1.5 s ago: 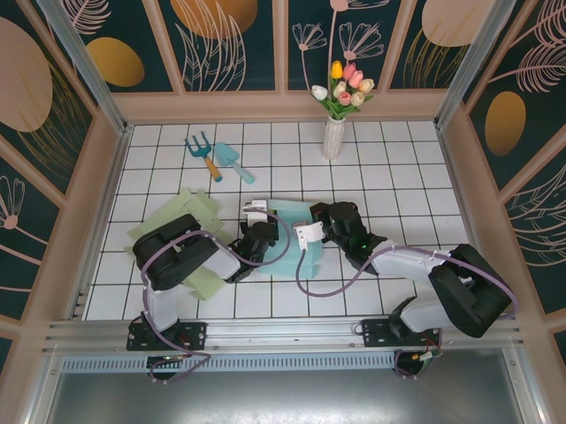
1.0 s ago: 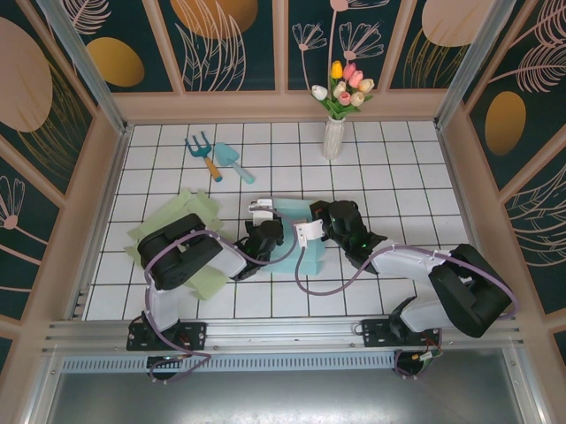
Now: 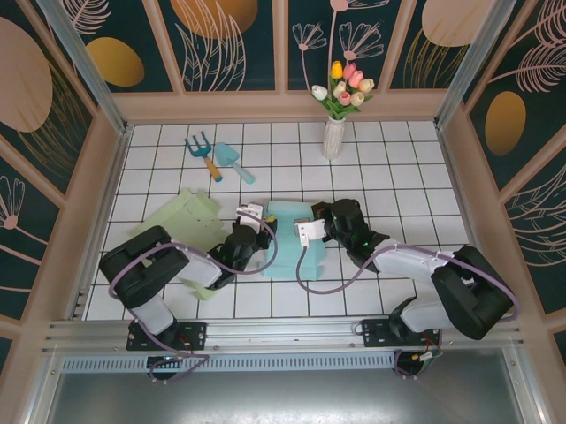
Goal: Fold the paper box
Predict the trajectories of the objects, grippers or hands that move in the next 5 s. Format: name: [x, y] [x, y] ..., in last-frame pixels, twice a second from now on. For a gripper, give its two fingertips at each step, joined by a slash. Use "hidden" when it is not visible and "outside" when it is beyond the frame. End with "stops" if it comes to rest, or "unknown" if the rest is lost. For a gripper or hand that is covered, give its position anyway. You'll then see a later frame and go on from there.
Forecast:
robot's left gripper: [255, 212]/[272, 216] [265, 212]/[268, 213] [262, 211]/[264, 212] [257, 209]/[259, 210] [261, 206]/[263, 206] stops
robot's right gripper: [313, 208]/[313, 208] [312, 209]/[312, 208] [308, 213]/[308, 204] [317, 185]/[327, 180] [303, 206]/[314, 207] [319, 202]/[329, 205] [326, 200]/[333, 203] [314, 208]/[321, 210] [314, 209]/[321, 211] [306, 215]/[314, 216] [294, 213]/[302, 213]

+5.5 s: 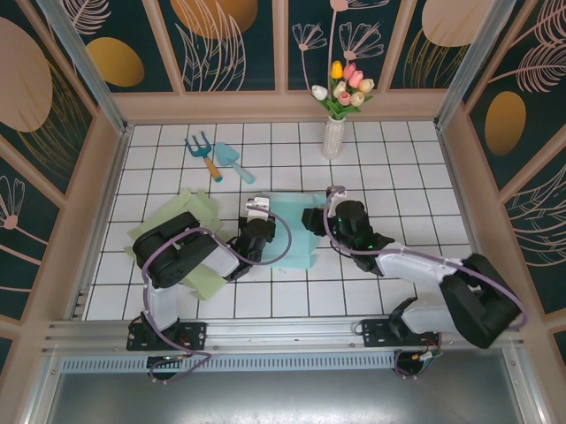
robot's right gripper: [304, 210]/[314, 210] [352, 212]/[365, 214] [339, 217]/[351, 217] [330, 214]/[342, 213] [324, 214]/[335, 212] [319, 216]/[332, 212] [316, 216]/[325, 212] [316, 216]/[324, 212] [314, 210]/[323, 206] [311, 207]/[321, 203] [315, 205]/[326, 200]

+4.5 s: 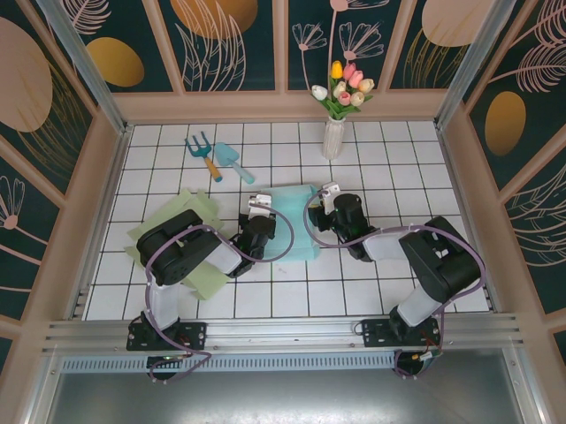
light blue paper box: [288, 224] [290, 223] [291, 223] [293, 222] [293, 222] [294, 221] [297, 220] [301, 220] stops
robot's left gripper: [261, 202]/[262, 202] [263, 201]/[265, 202] [263, 201]/[265, 201] [264, 201]/[266, 201] [264, 201]/[265, 201] [263, 201]/[265, 201] [267, 198]/[268, 198] [273, 198]/[274, 199] stops
robot's right gripper: [311, 207]/[321, 203] [315, 205]/[325, 200] [314, 204]/[325, 200] [315, 204]/[325, 200] [307, 206]/[315, 202] [308, 199]/[315, 197] [316, 194]/[320, 194] [323, 193]/[329, 194] [313, 198]/[325, 198] [317, 200]/[327, 201] [323, 200]/[329, 201]

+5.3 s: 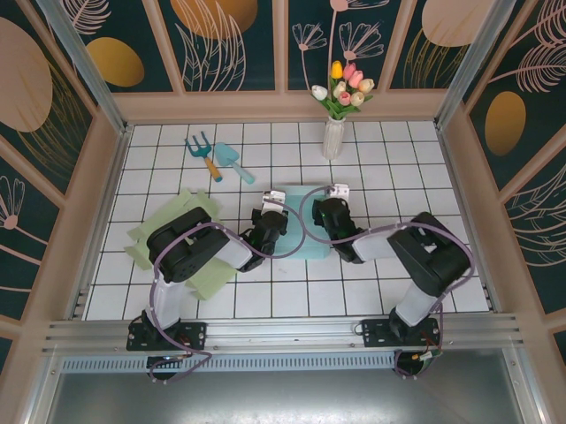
light blue paper box: [302, 223] [300, 222] [298, 218] [294, 215] [282, 230] [281, 240] [290, 237] [294, 230] stops
robot's left gripper: [272, 199]/[274, 199] [272, 198]/[274, 198] [274, 191]/[275, 192] [285, 164]/[287, 165] [291, 194]/[290, 196] [308, 216]/[308, 217] [312, 216]/[311, 218] [311, 217]/[310, 220] [310, 215]/[305, 223] [311, 204]/[307, 214] [325, 186]/[326, 198]
robot's right gripper: [320, 201]/[331, 202] [327, 201]/[340, 202] [351, 211]/[366, 211] [361, 216]/[375, 216] [364, 216]/[378, 217] stops

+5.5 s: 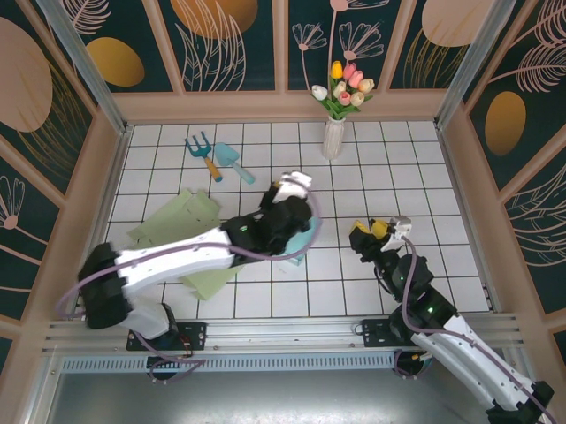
light blue paper box: [294, 226] [294, 226] [294, 226] [292, 226] [292, 228] [291, 230] [288, 231] [292, 236] [288, 240] [284, 245] [283, 250]
robot's left gripper: [282, 185]/[296, 190] [261, 231]/[275, 232] [255, 240]/[275, 239] [259, 231]/[266, 231] [263, 223]/[263, 223] [261, 207]/[262, 207] [261, 207]/[262, 207] [270, 213]/[271, 214] [275, 211]/[275, 211] [269, 219]/[269, 219] [262, 227]/[265, 229]
robot's right gripper: [355, 222]/[371, 220] [341, 227]/[356, 222] [340, 227]/[355, 222] [340, 227]/[355, 222] [331, 229]/[347, 221] [342, 208]/[354, 197] [329, 224]/[335, 209] [320, 234]/[324, 220] [316, 240]/[317, 232] [310, 244]/[310, 237] [304, 253]/[303, 246]

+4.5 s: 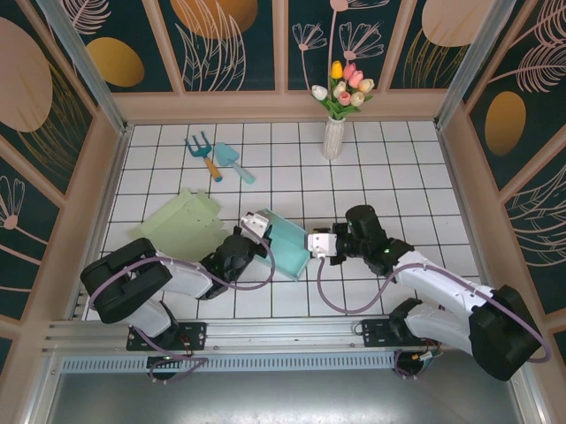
light blue paper box: [284, 245] [283, 250] [285, 243] [286, 242] [287, 242] [284, 244] [286, 252] stops
robot's left gripper: [268, 219]/[269, 219] [261, 227]/[265, 229] [243, 229]/[256, 232] [231, 219]/[248, 218] [262, 195]/[278, 197] [252, 222]/[265, 224] [253, 227]/[264, 228] [256, 234]/[267, 235] [250, 236]/[262, 236] [243, 240]/[260, 237] [253, 244]/[274, 241]
robot's right gripper: [310, 245]/[310, 237] [304, 253]/[303, 246] [305, 257]/[304, 251] [306, 258]/[305, 251] [307, 258]/[305, 250] [295, 238]/[299, 229] [319, 235]/[331, 237] [316, 253]/[327, 257] [314, 248]/[326, 252] [314, 248]/[326, 250] [313, 246]/[326, 247]

